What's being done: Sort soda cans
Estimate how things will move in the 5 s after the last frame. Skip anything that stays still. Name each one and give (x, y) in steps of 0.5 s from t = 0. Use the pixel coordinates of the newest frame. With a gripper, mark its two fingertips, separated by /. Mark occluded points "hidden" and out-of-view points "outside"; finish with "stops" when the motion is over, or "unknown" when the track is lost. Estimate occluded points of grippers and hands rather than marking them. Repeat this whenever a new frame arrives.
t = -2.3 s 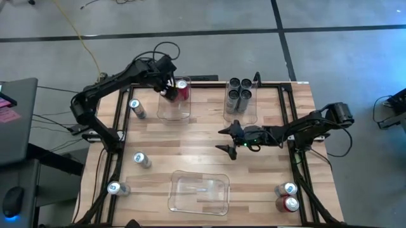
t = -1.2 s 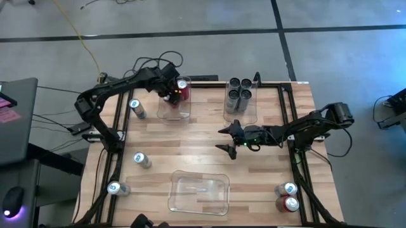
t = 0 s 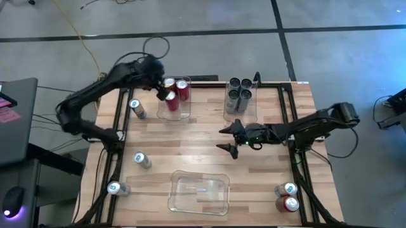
robot's left gripper: (155, 79)/(166, 90) (162, 90)/(170, 103) (176, 116)/(179, 132) (183, 129)/(184, 147) (182, 125)/(183, 145) (178, 122)/(179, 142) stops
robot's right gripper: (216, 146)/(219, 132) (233, 147)/(239, 134) (243, 164)/(248, 151) (250, 184)/(254, 173) (243, 204)/(250, 192) (255, 219)/(269, 210) (275, 218)/(294, 213) (282, 205)/(299, 196) (285, 210)/(301, 199) (281, 205)/(297, 196) (282, 211)/(298, 202)

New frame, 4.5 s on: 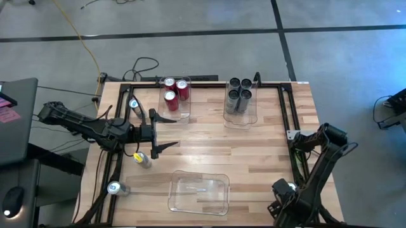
red soda can: hidden hidden hidden (258, 204) (250, 184) hidden (201, 113) (198, 104) (194, 115) (193, 123) (192, 129)
robot's left gripper: (177, 122)/(178, 142) (177, 122)/(178, 142) (177, 122)/(178, 142) (175, 117)/(179, 137) (168, 112)/(172, 131) (156, 106)/(163, 123) (158, 107)/(166, 122) (161, 102)/(170, 116) (167, 107)/(175, 121) (173, 116)/(180, 131) (174, 116)/(181, 132)
robot's right gripper: (281, 205)/(297, 196) (282, 211)/(298, 202) (280, 213)/(293, 206) (261, 209)/(273, 202) (257, 190)/(270, 183) (229, 155)/(239, 146) (209, 126)/(218, 118) (201, 105)/(209, 98) (197, 118)/(202, 108) (197, 128)/(201, 117) (197, 134)/(201, 123)

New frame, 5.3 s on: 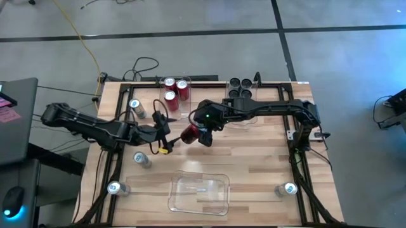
red soda can: (191, 133) (188, 132) (188, 130) (188, 130) (187, 129) (179, 126) (177, 123) (179, 122) (178, 120) stops
robot's left gripper: (178, 121)/(183, 137) (186, 125)/(190, 141) (186, 125)/(189, 138) (187, 125)/(190, 138) (184, 125)/(188, 138) (175, 121)/(180, 135) (174, 120)/(179, 133) (177, 118)/(182, 131) (177, 117)/(182, 130) (177, 115)/(183, 128) (174, 114)/(179, 127)
robot's right gripper: (195, 136)/(199, 124) (193, 136)/(196, 124) (192, 137)/(194, 124) (192, 139)/(194, 123) (198, 132)/(201, 116) (189, 129)/(188, 113) (183, 124)/(183, 107) (180, 125)/(180, 110) (180, 123)/(181, 109) (173, 125)/(173, 112) (174, 122)/(175, 110)

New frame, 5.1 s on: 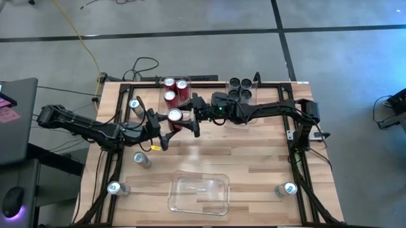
red soda can: (176, 120) (175, 118) (175, 118) (175, 118) (176, 118) (177, 115) (179, 108) (182, 100) (181, 102) (179, 107) (177, 111)
robot's left gripper: (174, 115)/(180, 127) (174, 114)/(180, 126) (174, 114)/(180, 126) (175, 115)/(180, 127) (175, 115)/(180, 127) (175, 115)/(180, 127) (173, 113)/(179, 128) (159, 105)/(170, 118) (156, 105)/(166, 117) (156, 104)/(167, 117) (165, 106)/(173, 120)
robot's right gripper: (174, 124)/(174, 111) (174, 126)/(174, 110) (173, 125)/(173, 108) (173, 123)/(173, 106) (169, 125)/(169, 109) (169, 124)/(169, 109) (170, 119)/(171, 107) (173, 101)/(176, 90) (175, 103)/(177, 94) (181, 101)/(181, 91) (173, 121)/(169, 108)

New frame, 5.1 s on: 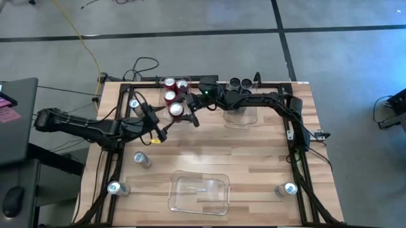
red soda can: (177, 112) (176, 111) (175, 111) (175, 110) (178, 109) (179, 109) (180, 111) (180, 111) (180, 111) (180, 107) (182, 100)
robot's left gripper: (167, 107)/(175, 121) (171, 108)/(179, 122) (171, 108)/(178, 119) (171, 107)/(178, 118) (175, 107)/(181, 118) (176, 108)/(182, 119) (176, 109)/(182, 120) (177, 109)/(182, 120) (177, 109)/(182, 120) (174, 110)/(180, 124) (165, 107)/(173, 120)
robot's right gripper: (172, 121)/(168, 108) (170, 121)/(166, 108) (172, 117)/(169, 103) (180, 112)/(179, 96) (202, 111)/(202, 93) (199, 95)/(203, 77) (182, 112)/(183, 95) (178, 116)/(179, 100) (179, 115)/(179, 103) (180, 112)/(181, 99) (181, 102)/(183, 90)

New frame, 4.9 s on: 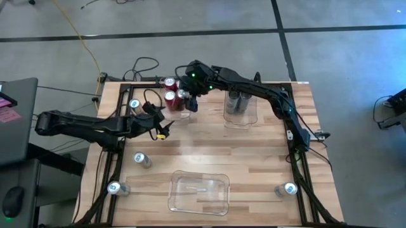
robot's left gripper: (166, 107)/(174, 120) (160, 103)/(170, 116) (159, 102)/(169, 115) (159, 102)/(169, 115) (159, 102)/(169, 115) (159, 102)/(169, 115) (159, 103)/(168, 116) (152, 108)/(159, 121) (142, 103)/(153, 113) (128, 96)/(142, 100) (128, 99)/(141, 102)
robot's right gripper: (179, 103)/(181, 91) (182, 100)/(184, 89) (179, 100)/(181, 88) (182, 102)/(184, 92) (181, 105)/(183, 94) (183, 103)/(186, 89) (184, 102)/(187, 88) (195, 108)/(199, 92) (212, 144)/(214, 127) (219, 155)/(222, 137) (218, 150)/(221, 133)

